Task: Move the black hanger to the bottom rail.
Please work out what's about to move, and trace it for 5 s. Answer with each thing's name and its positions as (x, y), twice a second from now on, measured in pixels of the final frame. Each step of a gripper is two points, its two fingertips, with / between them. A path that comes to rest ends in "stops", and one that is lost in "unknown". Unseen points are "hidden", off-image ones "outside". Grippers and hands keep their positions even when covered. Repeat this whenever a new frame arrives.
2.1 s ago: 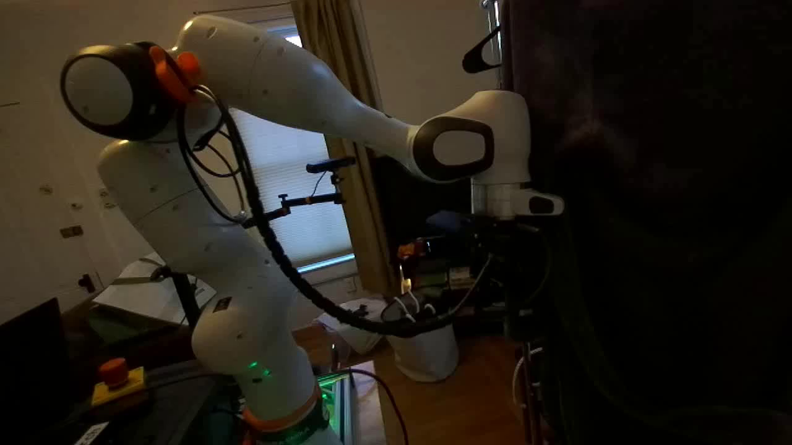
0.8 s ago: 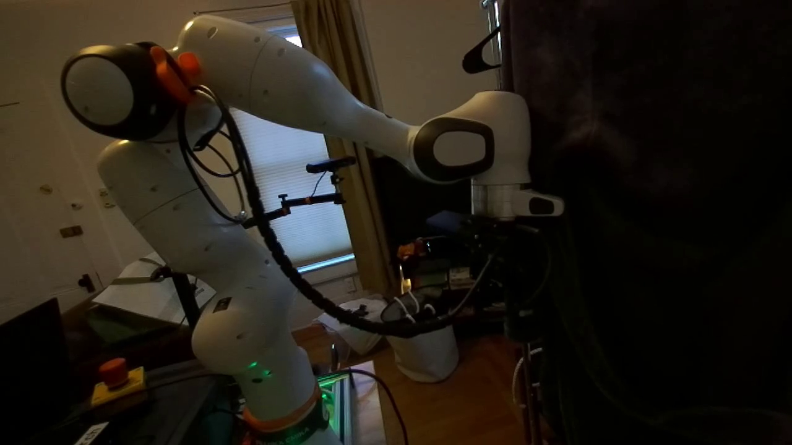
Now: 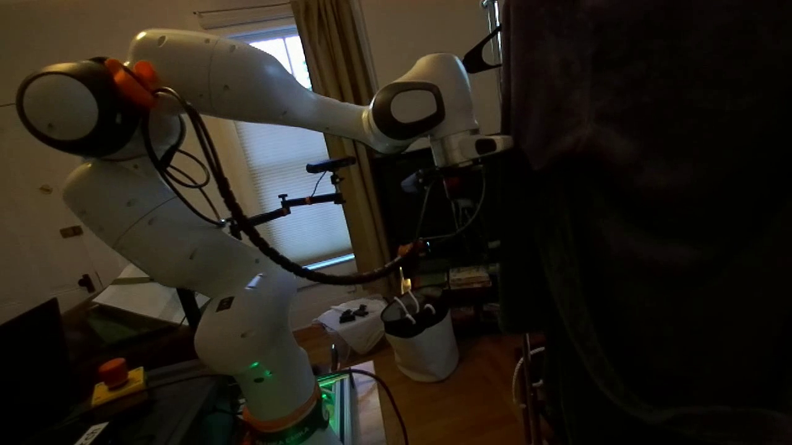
black clothes hanger: (515, 44) (515, 44) (515, 44) (515, 44) (515, 44) (515, 44) (515, 44) (515, 44) (515, 43) (514, 38) (512, 27)
gripper: (497, 262)/(476, 254) (480, 218)/(460, 217) (480, 218)/(460, 218) (476, 219)/(456, 217) (467, 167)/(450, 168) (483, 94)/(465, 101) (490, 55)/(473, 63) (495, 48)/(487, 53) (493, 49)/(491, 50) (493, 46)/(493, 47) (490, 31)/(489, 32)

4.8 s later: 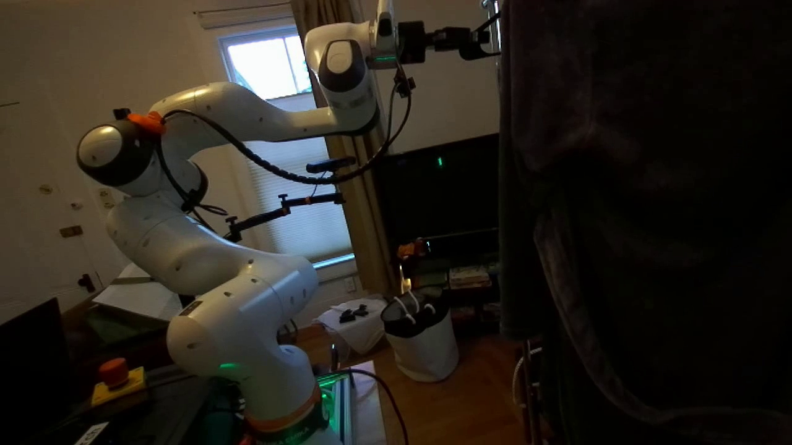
black clothes hanger: (512, 32) (512, 19) (514, 20) (520, 61) (518, 116) (509, 149) (497, 175) (477, 196) (456, 220) (451, 239) (448, 257)
gripper: (490, 36)/(489, 36) (493, 22)/(492, 23) (497, 14)/(497, 15) (505, 57)/(505, 57) (511, 115)/(510, 115) (540, 151)/(539, 151) (494, 171)/(493, 171) (465, 180)/(464, 179) (453, 195)/(452, 194) (448, 226)/(447, 225) (452, 227)/(451, 226)

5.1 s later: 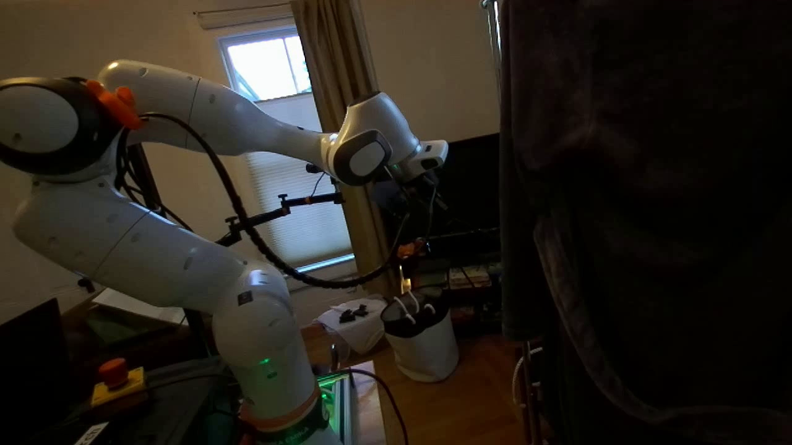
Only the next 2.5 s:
black clothes hanger: (448, 260) (467, 283) (480, 289) (484, 296) hidden hidden
gripper: (452, 228)/(451, 227) (463, 256)/(462, 255) (475, 267)/(474, 266) (482, 265)/(480, 265) (485, 258)/(475, 252) unknown

